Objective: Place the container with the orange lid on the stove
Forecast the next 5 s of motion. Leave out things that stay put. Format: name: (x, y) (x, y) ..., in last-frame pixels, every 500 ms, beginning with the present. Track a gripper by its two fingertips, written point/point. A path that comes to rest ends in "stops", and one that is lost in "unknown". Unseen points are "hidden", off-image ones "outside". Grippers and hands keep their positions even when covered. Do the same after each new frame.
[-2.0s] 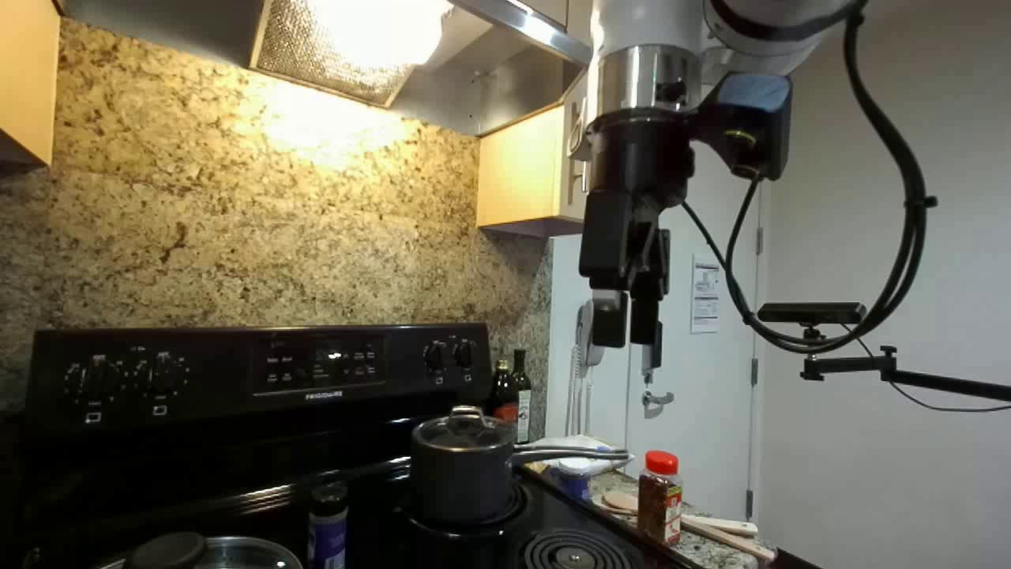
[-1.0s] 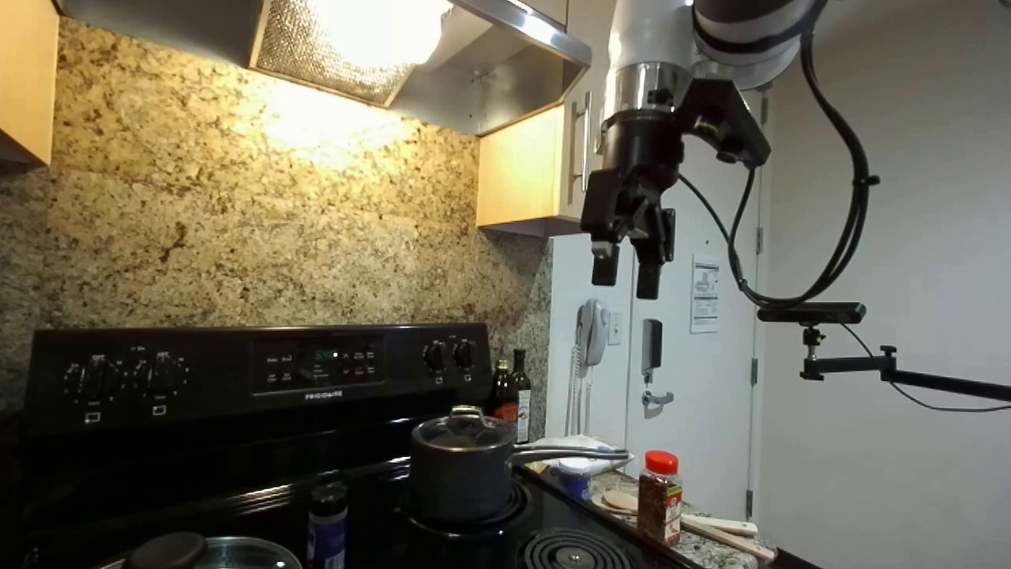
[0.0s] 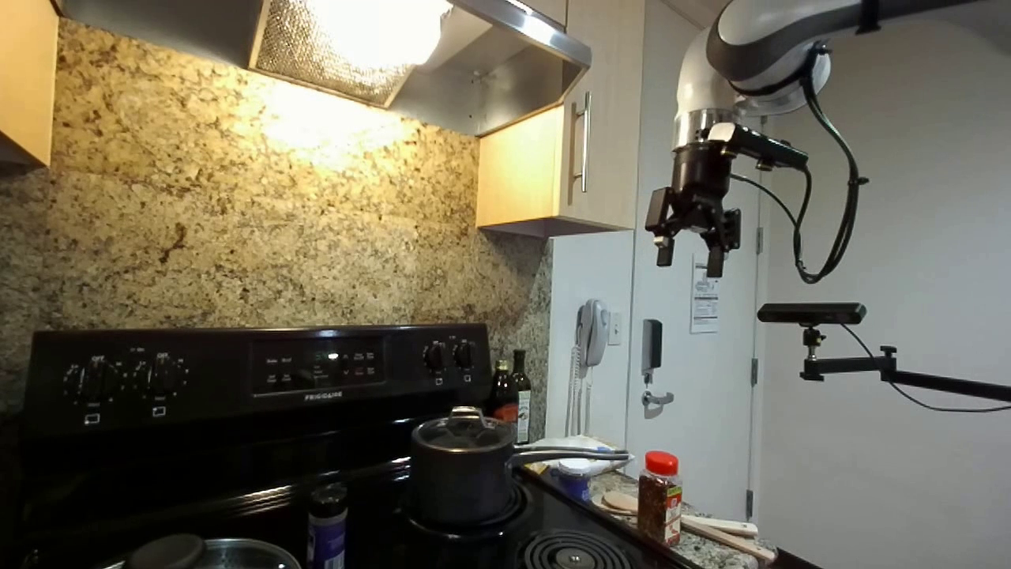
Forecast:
gripper: (712, 277)/(666, 268) (714, 263)/(667, 252) (709, 268)/(661, 256) (690, 345)/(643, 342) (679, 383)/(633, 383) (686, 430)/(641, 429) (697, 431)/(654, 433) (691, 407)/(658, 411) (690, 398)/(657, 395) (689, 406)/(654, 403) (689, 405)/(658, 408)

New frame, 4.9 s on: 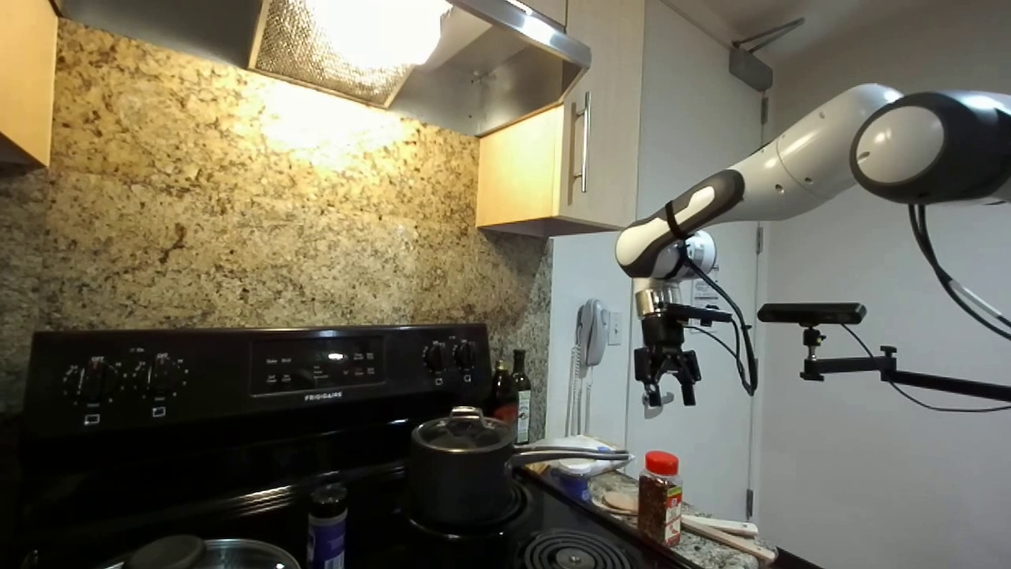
spice container with orange lid: (660, 498) (660, 498) (660, 498) (660, 498) (661, 497) (665, 487) (680, 451) (682, 433) (665, 407) (613, 389) (583, 407)
gripper: (690, 405)/(658, 406) (691, 415)/(664, 424) (690, 439)/(669, 451) (674, 459)/(658, 476) (666, 465)/(655, 477) (671, 457)/(660, 468) (689, 418)/(681, 429) (700, 412)/(695, 424) (669, 373)/(667, 385) (614, 350)/(614, 361) (590, 365)/(590, 376)

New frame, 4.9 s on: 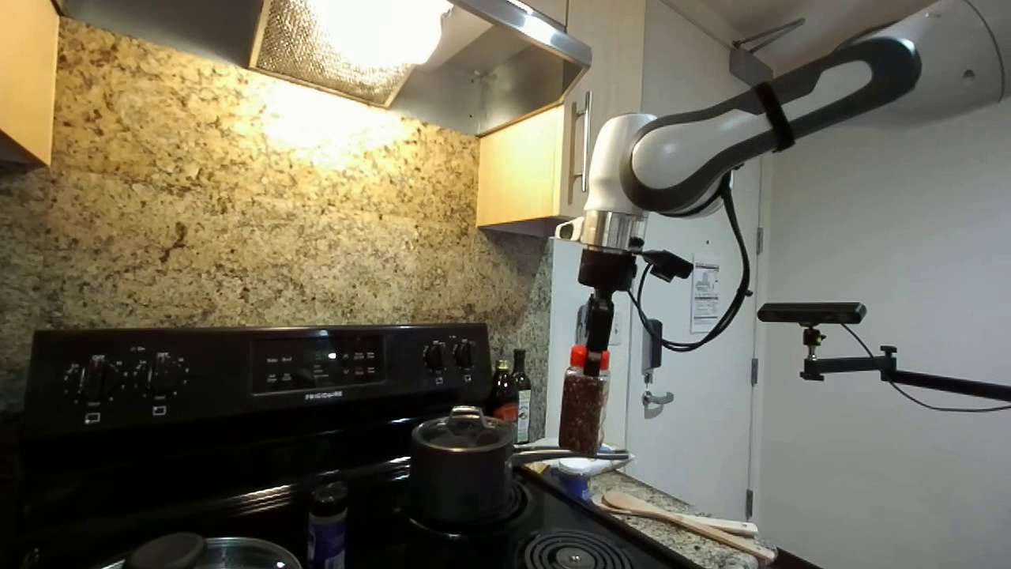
spice container with orange lid: (584, 401) (576, 442) (564, 480) (526, 502) (488, 524) (453, 542) (428, 541) (404, 541) (389, 541) stops
gripper: (590, 364)/(591, 375) (592, 378)/(593, 390) (571, 436)/(571, 448) (518, 486)/(511, 505) (500, 497)/(490, 518) (463, 490)/(452, 515) (416, 497)/(400, 523) (404, 482)/(381, 514) (403, 448)/(375, 481) (477, 426)/(461, 458) (592, 452)/(586, 484)

